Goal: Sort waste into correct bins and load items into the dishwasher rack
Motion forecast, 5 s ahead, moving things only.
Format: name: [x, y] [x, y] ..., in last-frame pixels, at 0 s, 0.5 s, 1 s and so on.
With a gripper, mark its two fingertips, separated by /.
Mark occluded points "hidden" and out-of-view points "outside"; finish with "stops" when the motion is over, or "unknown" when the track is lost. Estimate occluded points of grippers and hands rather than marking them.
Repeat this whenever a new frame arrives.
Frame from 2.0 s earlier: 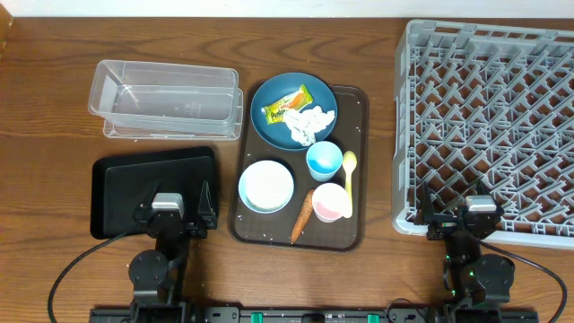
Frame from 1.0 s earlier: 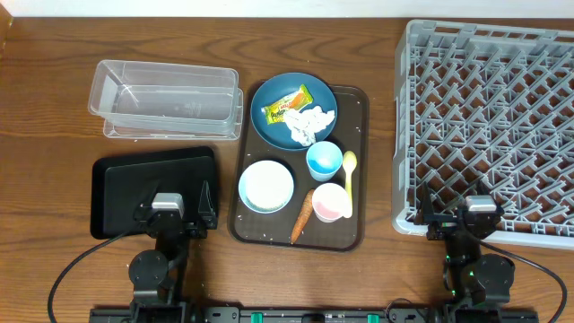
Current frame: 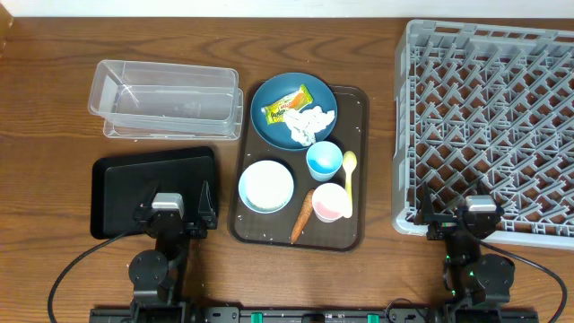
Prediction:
robot's left gripper: [162, 182]/[206, 184] [162, 182]/[206, 184] [167, 184]/[209, 185] [163, 167]/[207, 166] [169, 179]/[211, 174] [187, 120]/[229, 119] [264, 100]/[300, 109] [274, 123]/[307, 133] [287, 128]/[303, 134] [297, 132]/[298, 132] [265, 79]/[265, 80]
robot's right gripper: [425, 183]/[477, 182] [426, 181]/[478, 180] [429, 178]/[480, 178] [448, 150]/[504, 155] [443, 133]/[498, 136] [440, 132]/[494, 135] [439, 133]/[492, 136] stops

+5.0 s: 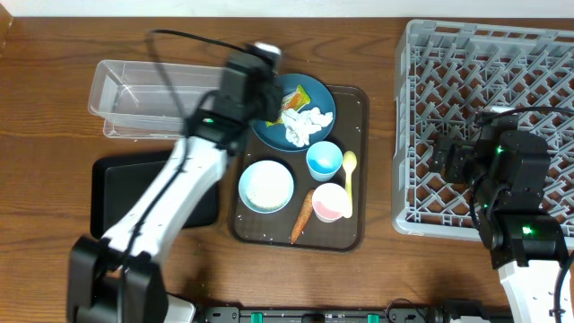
small crumpled white tissue: [298, 129] [298, 129] hidden [303, 125] [302, 124] [300, 123] [239, 84] [203, 104] hidden [201, 117] [201, 117]
robot's left gripper: [265, 79]/[265, 80] [273, 101]/[292, 106] [293, 130]/[311, 136] [285, 133]/[303, 139] [282, 134]/[294, 137] [286, 132]/[287, 132] [211, 73]/[212, 73] [174, 84]/[199, 81] [243, 81]/[269, 85] [277, 108]/[305, 115] [280, 116]/[304, 123]

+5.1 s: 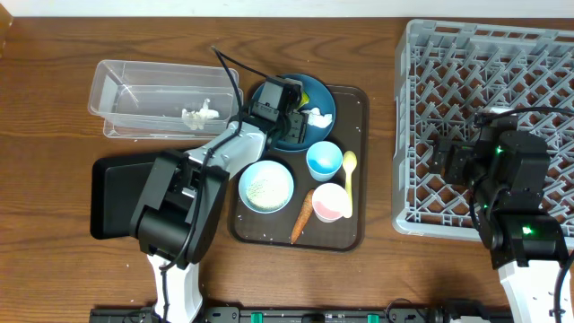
long crumpled white tissue: [307, 118] [307, 117] [299, 91] [219, 60] [214, 105] stops
robot's left gripper: [282, 117]/[305, 124] [295, 122]/[296, 122] [273, 94]/[274, 94] [197, 75]/[200, 75] [194, 82]/[221, 82] [274, 86]/[301, 104] [283, 97]/[307, 114] [286, 103]/[303, 115] [293, 106]/[295, 107] [284, 87]/[306, 102] [288, 101]/[310, 117]

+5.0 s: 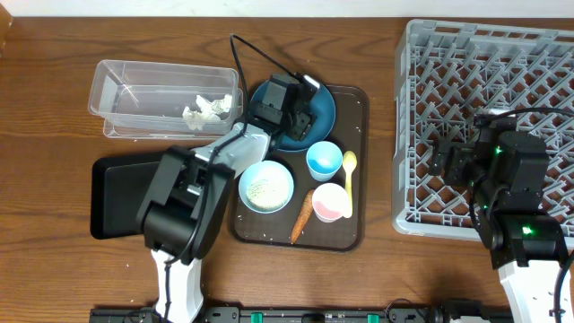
light blue cup: [324, 161] [324, 161] [324, 161] [324, 161] [324, 161] [324, 161] [324, 161] [323, 160] [319, 153] [316, 107] [331, 99]
robot's left gripper: [288, 101]/[310, 116] [289, 105]/[293, 108] [287, 104]/[288, 104] [243, 78]/[244, 79] [178, 85]/[182, 85] [170, 83]/[206, 82] [243, 107]/[276, 108] [296, 147]/[320, 152] [307, 152]/[308, 152] [297, 102]/[298, 102] [315, 100]/[316, 100]
robot's right gripper: [436, 140]/[489, 144] [436, 140]/[489, 143] [436, 141]/[489, 144] [436, 140]/[489, 143] [436, 140]/[489, 143] [436, 140]/[489, 144] [436, 141]/[489, 144] [436, 141]/[489, 144] [436, 141]/[489, 144] [439, 129]/[491, 135] [369, 129]/[388, 108]

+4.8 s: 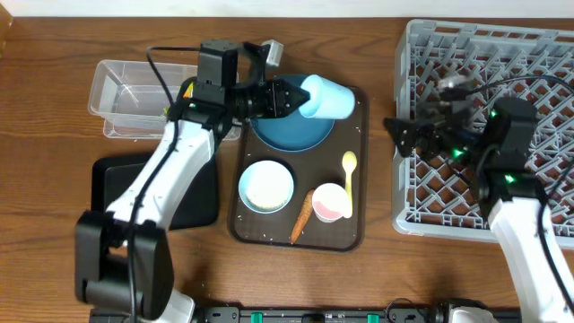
light blue cup: [326, 98] [339, 102] [355, 113] [356, 113] [356, 113] [355, 112] [356, 110] [363, 107] [408, 102] [523, 115] hidden
robot's left gripper: [309, 95]/[309, 95] [322, 100]/[322, 100] [338, 111]/[339, 111] [339, 112]/[340, 112] [339, 112]/[340, 112] [339, 111]/[340, 111] [336, 111]/[340, 111] [285, 117]/[298, 114] [241, 113]/[259, 113] [231, 110]/[250, 110] [231, 111]/[250, 111]
robot's right gripper: [381, 120]/[412, 105] [366, 137]/[376, 112] [361, 136]/[370, 107] [357, 129]/[366, 100] [351, 131]/[357, 105] [352, 127]/[357, 104] [352, 124]/[357, 105] [358, 114]/[372, 108] [403, 115]/[426, 118] [530, 115]/[562, 128] outside

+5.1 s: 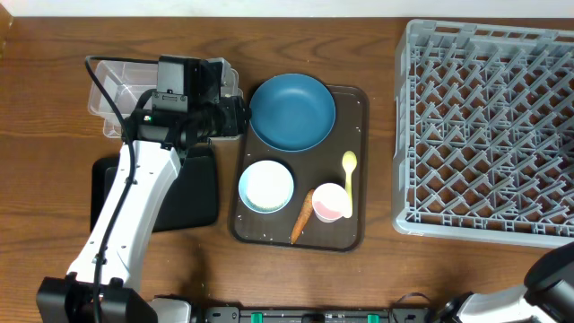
pink cup: [330, 202] [330, 202] [330, 202] [330, 202] [330, 202] [330, 202] [324, 182] [309, 91] [322, 84] [330, 92] [330, 92]
robot's left gripper: [231, 111]/[250, 111] [230, 113]/[250, 112] [230, 113]/[250, 112] [232, 121]/[255, 121] [282, 157]/[306, 166] [305, 191]/[325, 203] [316, 186]/[317, 187] [281, 75]/[282, 75] [315, 87]/[315, 87] [318, 95]/[318, 95] [317, 94]/[319, 95]
robot's right gripper: outside outside outside [551, 124]/outside [446, 107]/[485, 110] [420, 115]/[458, 114] [425, 115]/[464, 115] [417, 92]/[453, 92] [348, 116]/[360, 83] [332, 118]/[334, 78] [332, 111]/[333, 85]

